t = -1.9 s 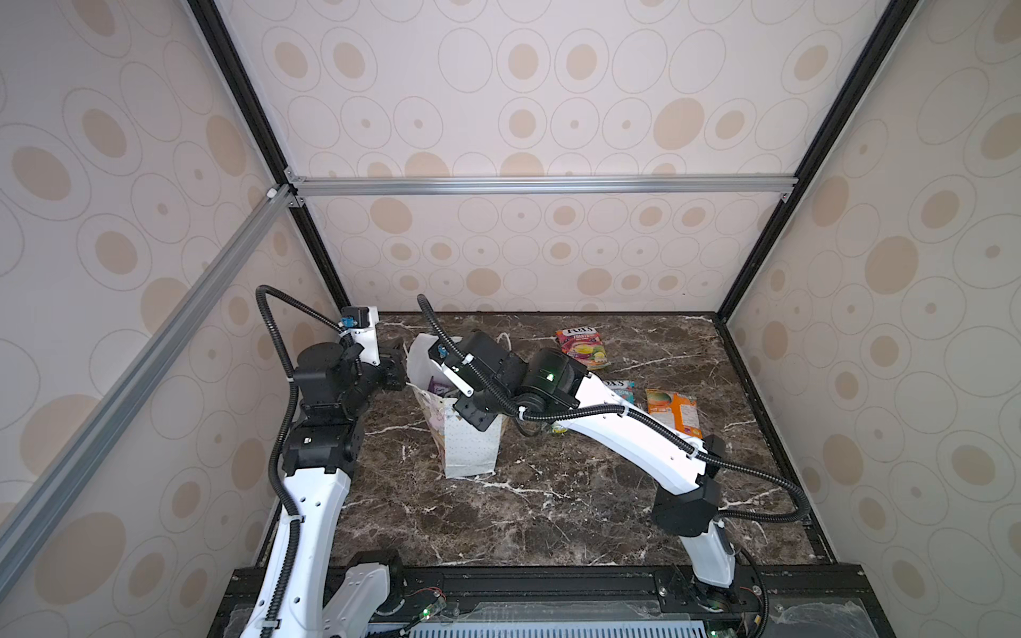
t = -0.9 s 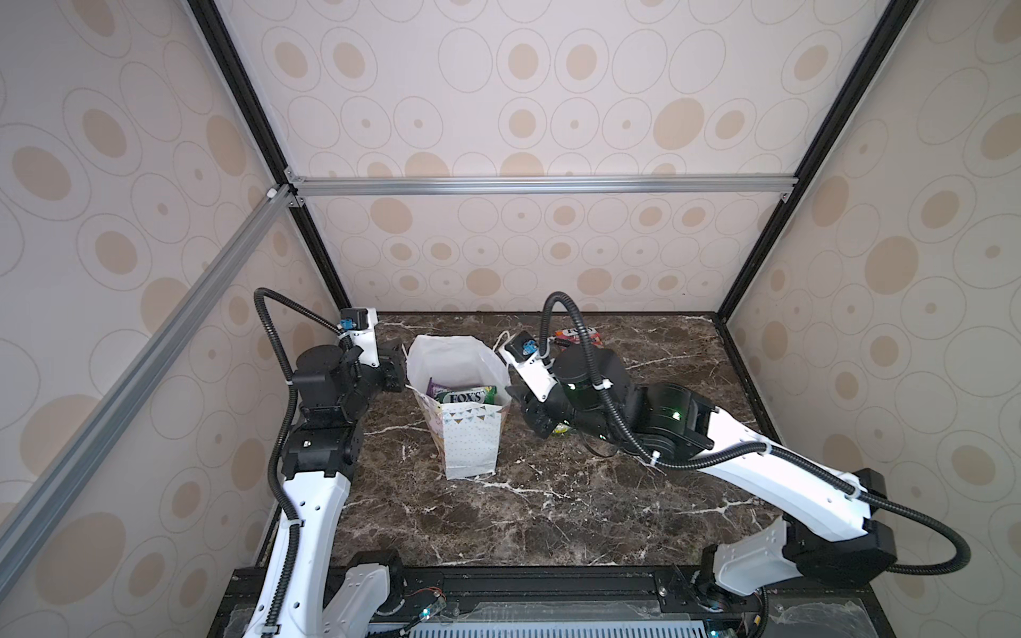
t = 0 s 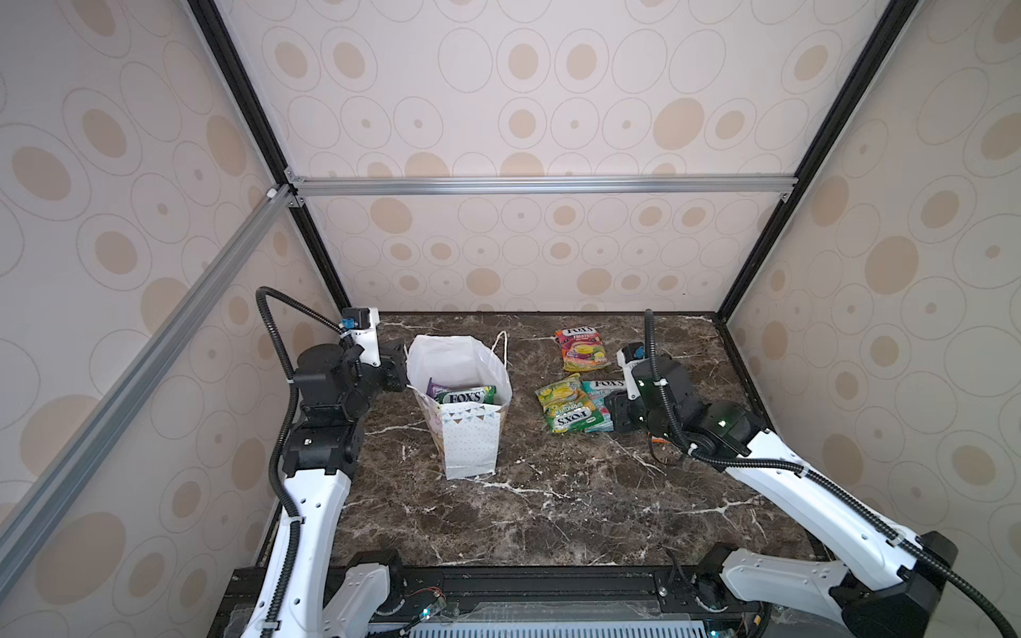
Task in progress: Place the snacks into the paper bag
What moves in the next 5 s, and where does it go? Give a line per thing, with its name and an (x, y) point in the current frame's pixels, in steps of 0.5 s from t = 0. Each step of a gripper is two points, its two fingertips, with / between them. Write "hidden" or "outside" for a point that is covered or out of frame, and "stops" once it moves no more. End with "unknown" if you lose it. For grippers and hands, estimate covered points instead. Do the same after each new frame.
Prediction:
robot's right gripper: (606, 400)/(620, 397) (605, 408)/(619, 407) (597, 417)/(611, 416) (594, 417)/(610, 415) (595, 418)/(611, 416) (592, 414)/(609, 413) (586, 412)/(603, 411) (583, 412)/(599, 411) (584, 414)/(597, 414) (586, 414)/(587, 414) (591, 423)/(592, 423)

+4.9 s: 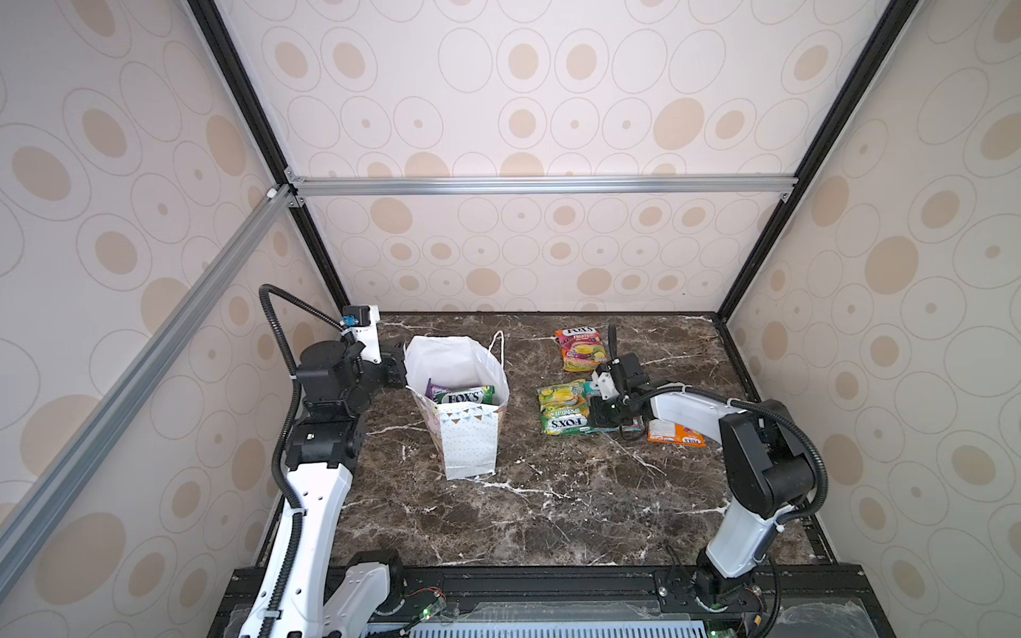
yellow-green candy packet: (565, 408) (569, 417) (568, 419) (567, 419) (568, 418) (573, 413) (577, 411) (574, 405) (569, 395) (556, 387) (554, 387)
robot's right gripper: (589, 420)/(590, 420) (589, 432)/(601, 433) (583, 433)/(596, 434) (586, 434)/(587, 434) (587, 434)/(588, 434) (586, 420)/(586, 420) (585, 414)/(586, 414) (580, 400)/(581, 400) (579, 390)/(580, 390) (569, 379)/(570, 378) (565, 382)/(566, 381)

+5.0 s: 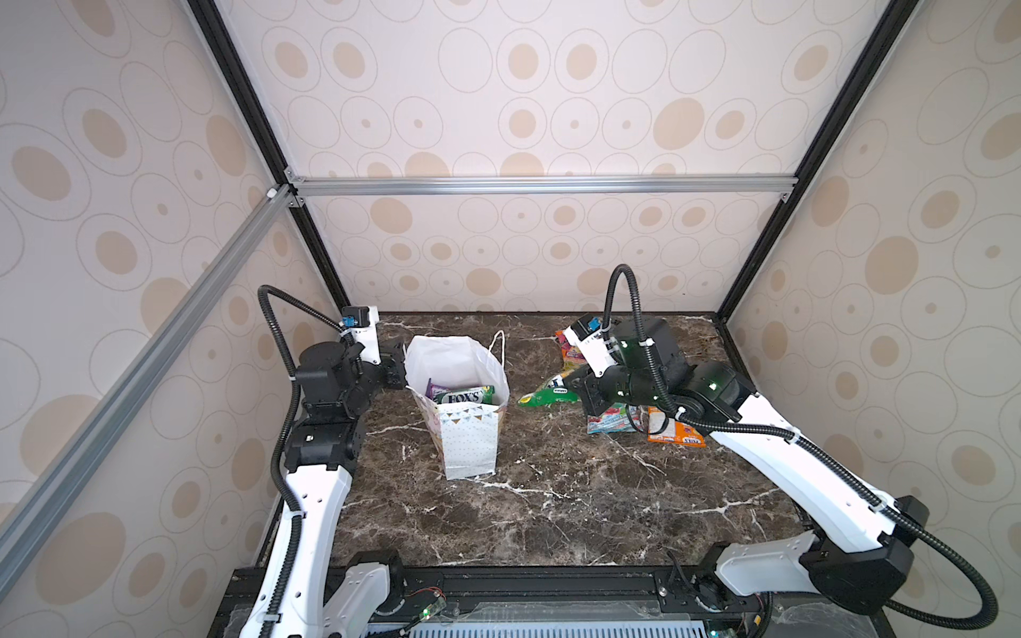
yellow-green candy packet: (554, 388) (540, 383) (517, 380) (482, 378) (460, 367) (453, 361) (457, 368) (466, 379) (462, 389) (459, 394) (459, 398)
robot's right gripper: (565, 381)/(566, 381) (557, 377)/(558, 376) (528, 370)/(529, 368) (488, 366)/(489, 365) (464, 346)/(464, 345) (463, 345)/(463, 344) (465, 346)/(465, 345) (467, 357)/(467, 356) (461, 372)/(461, 371) (454, 376)/(454, 375) (465, 382)/(465, 381)

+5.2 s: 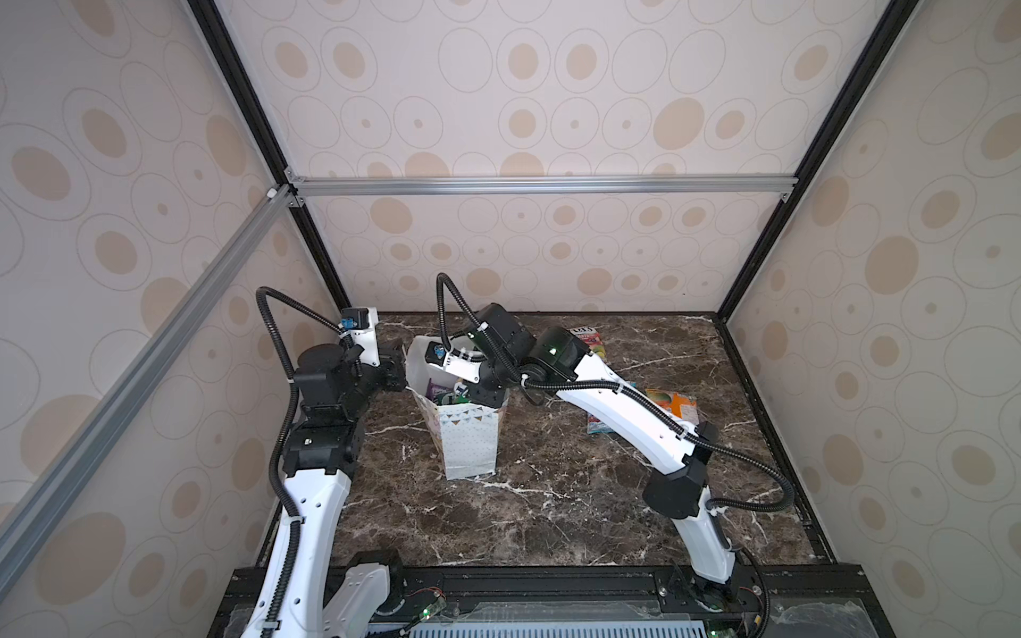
robot's right gripper: (466, 383)/(466, 382) (468, 380)/(471, 371) (475, 376)/(479, 366) (546, 394)/(554, 384) (572, 424)/(583, 417) (600, 416)/(613, 413) (629, 405)/(644, 407) (638, 405)/(657, 407) (635, 411)/(654, 414) (637, 415)/(656, 421) (630, 422)/(646, 429)

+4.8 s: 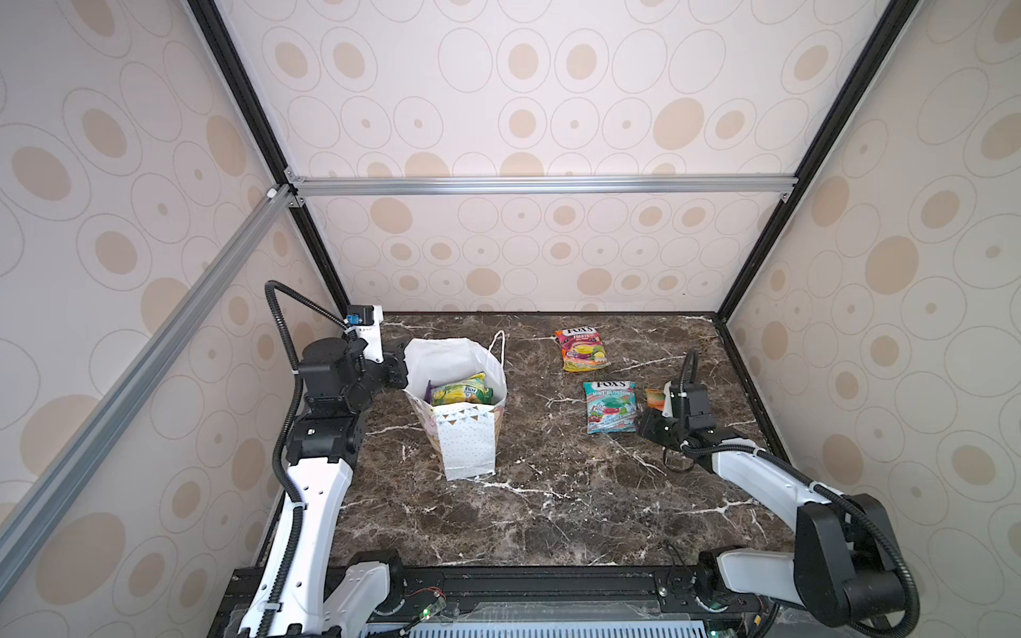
teal candy packet: (611, 407) (610, 406) (609, 405) (607, 404) (605, 400) (608, 399) (612, 396) (616, 395) (615, 401) (608, 391) (602, 381)
robot's right gripper: (636, 420)/(653, 428) (627, 423)/(643, 431) (626, 428)/(642, 436) (621, 422)/(636, 430) (627, 423)/(628, 424) (631, 415)/(632, 416) (630, 408)/(631, 408) (624, 395)/(625, 395) (621, 388)/(622, 388) (615, 383)/(616, 383) (610, 369)/(611, 368)

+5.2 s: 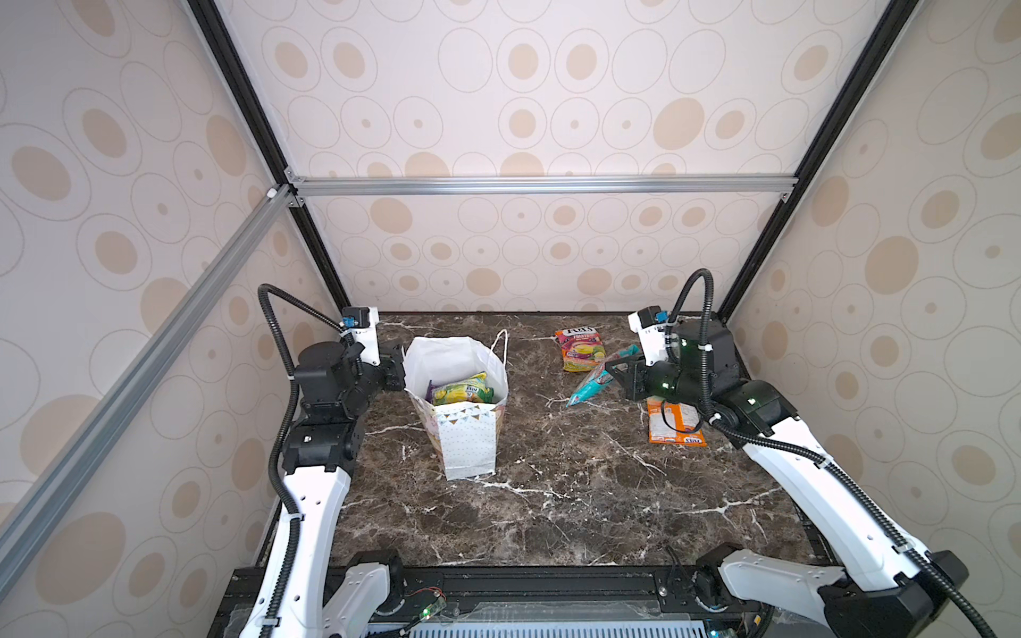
teal candy packet: (600, 376) (587, 372) (569, 367) (537, 370) (499, 379) (467, 384) (458, 373) (456, 362) (451, 364) (447, 375) (452, 385)
robot's right gripper: (607, 365)/(607, 365) (592, 357)/(593, 357) (573, 355)/(574, 354) (542, 361)/(543, 359) (502, 371)/(503, 370) (456, 366)/(456, 364) (449, 356)/(450, 354) (449, 346)/(449, 345) (448, 346)/(449, 346) (448, 349)/(448, 348) (452, 359)/(456, 353)

